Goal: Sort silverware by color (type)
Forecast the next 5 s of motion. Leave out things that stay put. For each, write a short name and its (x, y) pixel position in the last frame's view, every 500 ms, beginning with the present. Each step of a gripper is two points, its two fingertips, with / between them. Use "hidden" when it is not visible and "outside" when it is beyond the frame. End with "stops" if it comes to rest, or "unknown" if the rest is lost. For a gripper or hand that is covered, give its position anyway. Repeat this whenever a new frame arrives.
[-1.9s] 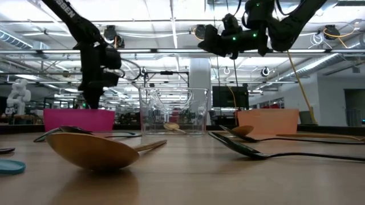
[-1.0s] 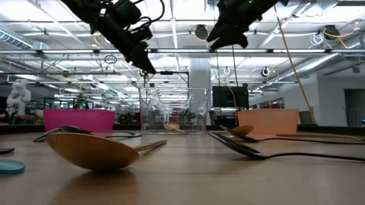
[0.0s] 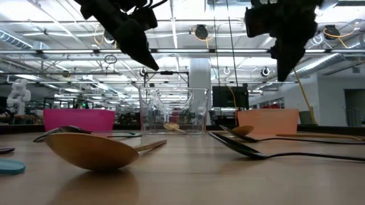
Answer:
black metal spoon: (285, 139) (285, 139) (285, 139) (284, 139) (272, 122) (253, 94) (247, 75) (274, 88) (276, 104) (278, 109) hidden
robot's left gripper: (157, 69)/(157, 68) (152, 67)/(150, 66) (143, 69)/(140, 68) (141, 70)/(139, 69) (144, 64)/(142, 64) (142, 53)/(141, 54) (139, 59)/(138, 60) (136, 63)/(136, 64) stops
robot's right gripper: (283, 76)/(282, 83) (283, 114)/(277, 112) (275, 147)/(269, 141) (268, 152)/(267, 152) (263, 121)/(263, 121) (239, 80)/(239, 80) (235, 72)/(235, 72) (260, 94)/(260, 94) (265, 110)/(265, 110) (267, 117)/(267, 117) (261, 117)/(263, 117)

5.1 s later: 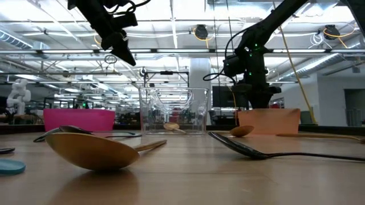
wooden spoon: (334, 137) (334, 137) (334, 137) (334, 137) (334, 137) (334, 137) (334, 137) (326, 138) stops
robot's left gripper: (135, 64)/(135, 65) (133, 67)/(133, 67) (127, 70)/(127, 70) (128, 68)/(128, 68) (128, 67)/(128, 67) stops
robot's right gripper: (261, 117)/(263, 117) (259, 114)/(262, 114) (244, 93)/(247, 93) (241, 87)/(244, 88) (270, 99)/(272, 99) (329, 130)/(331, 127) (354, 142)/(357, 140) (335, 134)/(338, 133) (305, 125)/(293, 124) (288, 125)/(277, 123) (296, 143)/(285, 142)

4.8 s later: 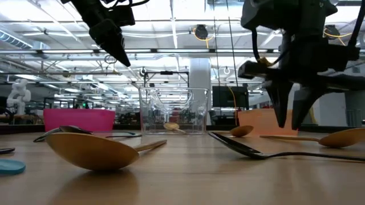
wooden spoon: (323, 138) (323, 138) (315, 138) (292, 129) (263, 88) (216, 52) (182, 44) (174, 60) (171, 78) (177, 90) (175, 107)
robot's left gripper: (129, 66)/(129, 66) (130, 66)/(129, 66) (130, 66)/(129, 65) (130, 65)/(130, 65) (130, 65)/(130, 65) (129, 66)/(129, 67) (123, 61)/(122, 61) (118, 44)/(117, 44) (117, 44)/(116, 44) (115, 45)/(115, 45) (114, 46)/(114, 46)
robot's right gripper: (294, 131)/(283, 130) (297, 146)/(290, 145) (323, 149)/(321, 149) (322, 142)/(321, 142) (273, 87)/(272, 88) (212, 48)/(212, 48) (182, 44)/(182, 44) (176, 68)/(177, 69) (172, 82)/(173, 82) (178, 91)/(179, 91) (174, 109)/(174, 109)

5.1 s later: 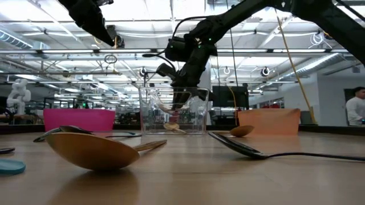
wooden spoon: (174, 111) (175, 115) (177, 121) (180, 128) stops
robot's left gripper: (114, 46)/(114, 46) (114, 46)/(113, 46) (113, 47)/(113, 47) (113, 47)/(113, 46) (113, 48)/(113, 46) (112, 45)/(113, 44) (119, 45)/(120, 43) (107, 57)/(107, 55) (93, 89)/(93, 88) (92, 107)/(95, 107) (92, 127)/(95, 129)
robot's right gripper: (174, 111)/(175, 111) (175, 112)/(177, 113) (170, 107)/(175, 110) (171, 74)/(174, 76) (181, 51)/(183, 53) (200, 61)/(201, 63) (213, 82)/(214, 84) (217, 83)/(217, 84) stops

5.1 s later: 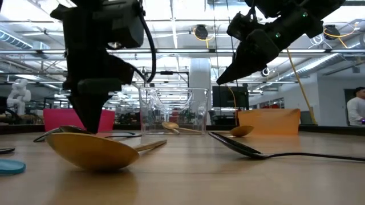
metal spoon with teal handle: (82, 134) (80, 133) (73, 125) (66, 103) (55, 74) (66, 61) (78, 59) (86, 58) (89, 57) (96, 58) (118, 73)
robot's left gripper: (90, 130)/(93, 132) (87, 134)/(90, 137) (73, 132)/(73, 132) (70, 104)/(70, 104) (36, 83)/(35, 83) (69, 68)/(69, 68) (86, 66)/(86, 65) (90, 65)/(90, 65) (90, 65)/(90, 65) (96, 61)/(96, 61) (98, 63)/(95, 59)
robot's right gripper: (217, 83)/(217, 83) (217, 83)/(217, 83) (217, 83)/(217, 83) (217, 82)/(217, 83) (197, 48)/(196, 51) (160, 36)/(160, 39) (145, 50)/(145, 58) (145, 52)/(143, 63) (145, 54)/(143, 61) (144, 58)/(144, 58) (158, 72)/(158, 72)

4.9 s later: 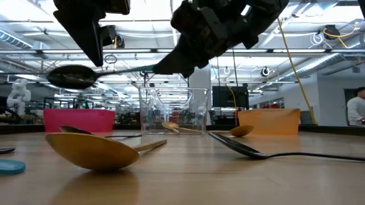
metal spoon with teal handle: (108, 73) (157, 72) (174, 40) hidden hidden hidden hidden hidden hidden hidden hidden
robot's left gripper: (99, 65)/(95, 62) (129, 23)/(126, 20) (140, 6)/(137, 4) (152, 7)/(150, 4) outside outside outside outside outside outside outside
robot's right gripper: (153, 70)/(153, 70) (196, 65)/(196, 65) (209, 40)/(209, 40) (210, 8)/(210, 8) outside outside outside outside outside outside outside/(186, 0)

